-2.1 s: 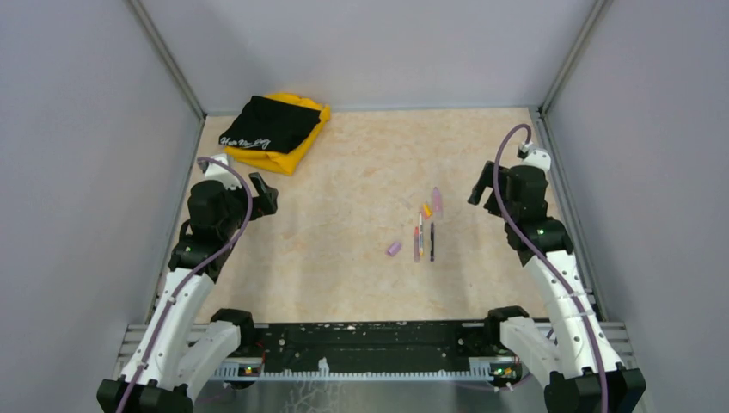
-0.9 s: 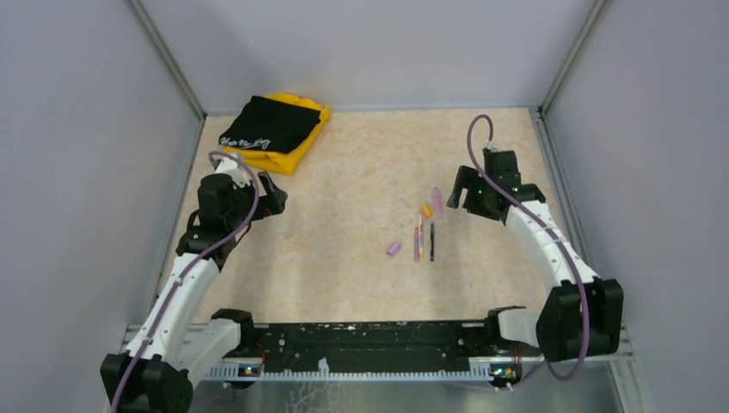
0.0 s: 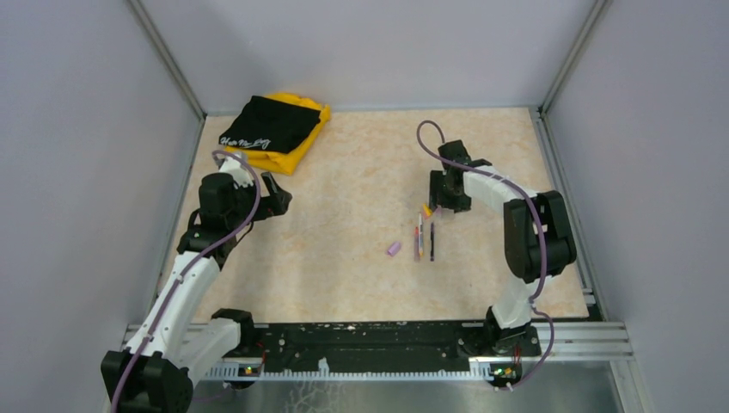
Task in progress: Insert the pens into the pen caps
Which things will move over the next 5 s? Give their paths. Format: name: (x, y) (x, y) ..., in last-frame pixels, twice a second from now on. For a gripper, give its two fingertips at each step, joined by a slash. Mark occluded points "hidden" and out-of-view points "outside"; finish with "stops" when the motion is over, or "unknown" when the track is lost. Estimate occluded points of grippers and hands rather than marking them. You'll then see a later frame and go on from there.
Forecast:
pink highlighter pen: (437, 203) (437, 203) (438, 203) (427, 195) (407, 183) (380, 188) (371, 185) (372, 182) stops
robot's left gripper: (261, 200)/(289, 195) (262, 200)/(290, 195) (262, 200)/(290, 195) (273, 198)/(297, 192) (327, 183)/(348, 187) (355, 182)/(376, 187) (368, 189)/(379, 193) (376, 191)/(376, 192) stops
robot's right gripper: (434, 210)/(453, 211) (431, 213)/(448, 213) (435, 212)/(443, 212) (438, 213)/(444, 213) (404, 201)/(410, 200) (371, 211)/(377, 209) (367, 206)/(373, 204) (367, 202)/(377, 199) (365, 204)/(383, 198) (365, 204)/(376, 201) (365, 202)/(370, 200)

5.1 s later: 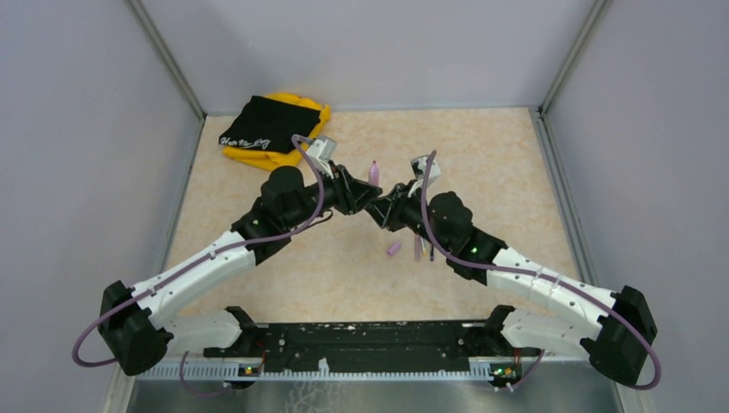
pink highlighter pen: (374, 178) (372, 180) (354, 189) (333, 199) (315, 207) (311, 205) (312, 205) (312, 206) (317, 207) (337, 205) (357, 200)
lilac highlighter cap: (394, 248) (394, 248) (394, 248) (394, 248) (394, 248) (394, 248) (394, 248) (395, 248) (398, 249) (402, 226) (407, 194)
robot's left gripper: (375, 187)/(382, 190) (379, 188)/(381, 190) (354, 201)/(357, 203) (323, 213)/(327, 215) (317, 216)/(320, 217) (313, 213)/(317, 215) (314, 214)/(317, 215) (313, 213)/(317, 215) (317, 215)/(320, 216) (336, 216)/(339, 218) (363, 210)/(366, 213)
robot's right gripper: (364, 202)/(370, 200) (365, 203)/(373, 200) (386, 214)/(405, 213) (391, 234)/(412, 238) (383, 237)/(403, 243) (389, 237)/(405, 242) (390, 242)/(404, 246) (390, 247)/(401, 249) (398, 251)/(405, 252) (396, 213)/(402, 214) (410, 185)/(415, 186)

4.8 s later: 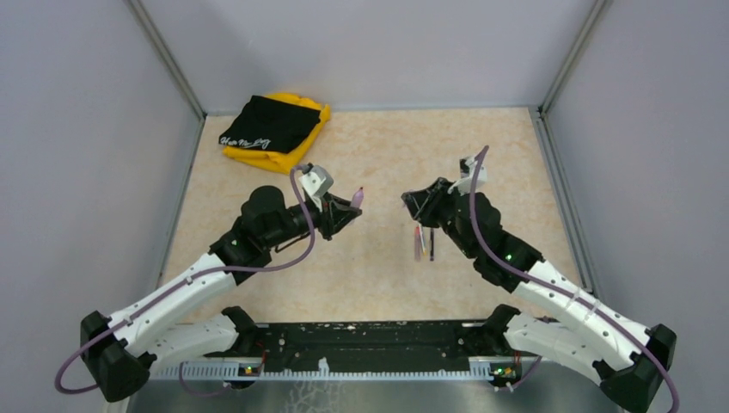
pink highlighter pen: (355, 201) (359, 200) (355, 197) (350, 194) (347, 193) hidden hidden hidden (337, 186) (351, 203) (354, 208)
lilac highlighter cap: (407, 202) (409, 178) hidden hidden hidden hidden hidden hidden (339, 175) (354, 194) (358, 199)
robot's left gripper: (359, 208)/(361, 211) (364, 210)/(366, 213) (355, 201)/(358, 204) (351, 200)/(354, 203) (349, 198)/(352, 201) (347, 197)/(350, 199) (341, 196)/(345, 198) (336, 191)/(339, 194) (340, 194)/(343, 197) (357, 210)/(359, 213) (360, 213)/(361, 216)
robot's right gripper: (405, 194)/(411, 195) (411, 169)/(416, 171) (387, 165)/(392, 168) (366, 155)/(373, 158) (355, 164)/(362, 167) (349, 166)/(356, 168) (341, 169)/(348, 170) (327, 172)/(346, 173) (346, 185)/(367, 181) (353, 182)/(373, 173) (345, 178)/(365, 174)

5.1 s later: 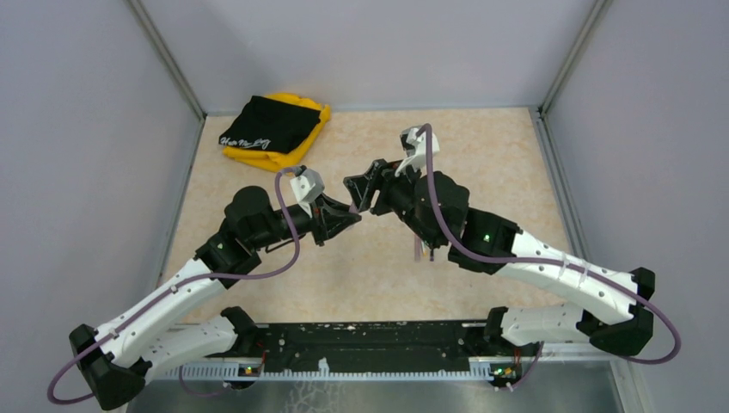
pink highlighter pen: (354, 208) (354, 208) (354, 208) (352, 211) (345, 220) (338, 232) (334, 242) (337, 242) (345, 218) (344, 193) (338, 194)
lilac highlighter cap: (358, 199) (358, 199) (358, 199) (354, 202) (347, 211) (341, 222) (338, 229) hidden (349, 209) (348, 184) (340, 186)
robot's left gripper: (360, 213)/(361, 216) (360, 213)/(361, 216) (360, 212)/(361, 216) (357, 216)/(359, 220) (346, 226)/(348, 229) (339, 237)/(341, 239) (334, 248)/(336, 251) (333, 254)/(335, 256) (350, 223)/(351, 225) (347, 202)/(349, 204) (330, 219)/(333, 220)
robot's right gripper: (346, 178)/(366, 173) (352, 182)/(368, 179) (353, 185)/(364, 183) (352, 189)/(360, 188) (343, 202)/(350, 201) (337, 214)/(344, 214) (334, 225)/(341, 226) (334, 232)/(341, 233) (351, 209)/(362, 209) (375, 233)/(393, 231) (388, 259)/(408, 257)

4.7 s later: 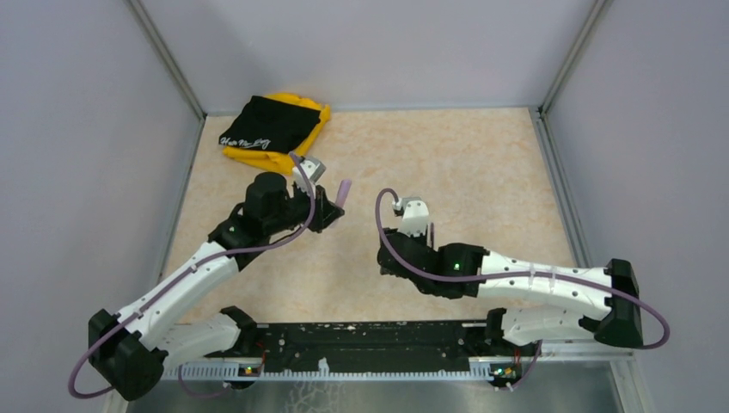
robot's left gripper: (341, 209)/(344, 211) (327, 219)/(330, 220) (324, 201)/(328, 202) (324, 202)/(327, 203) (326, 207)/(329, 208) (324, 207)/(334, 209) (322, 178)/(337, 181) (322, 170)/(338, 174) (323, 163)/(339, 167) stops
robot's right gripper: (382, 252)/(401, 249) (394, 257)/(414, 255) (400, 241)/(420, 236) (397, 240)/(416, 233) (398, 241)/(418, 235) (403, 241)/(424, 235) (421, 237)/(441, 235) (436, 240)/(449, 240) (429, 234)/(439, 235) stops

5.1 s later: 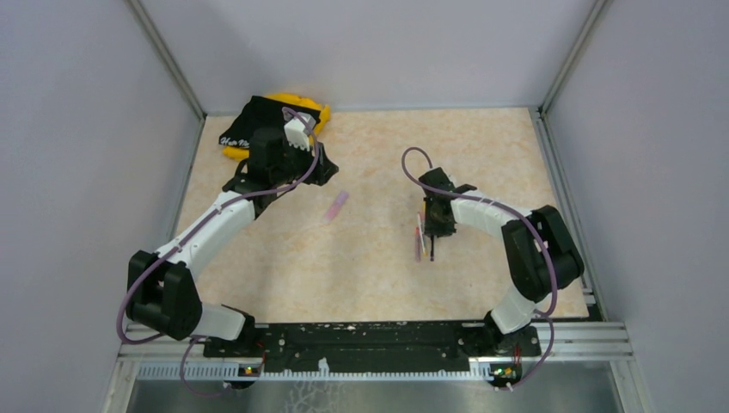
dark purple pen: (432, 242) (435, 240) (432, 226) (415, 203) (409, 197) (409, 196) (410, 198) (409, 196) stops
robot's left gripper: (322, 163)/(338, 168) (324, 164)/(340, 169) (338, 172)/(351, 177) (385, 204)/(396, 212) (379, 188)/(396, 197) (375, 179)/(389, 188) (357, 168)/(374, 173) (378, 179)/(392, 191) (397, 196)/(407, 207) (408, 196)/(412, 200) (411, 197)/(411, 197)
robot's right gripper: (430, 234)/(437, 235) (435, 234)/(437, 234) (429, 213)/(431, 213) (417, 190)/(418, 191) (411, 185)/(412, 185) (411, 185)/(412, 186) (413, 186)/(414, 186) (413, 185)/(414, 186) (410, 179)/(411, 179) stops

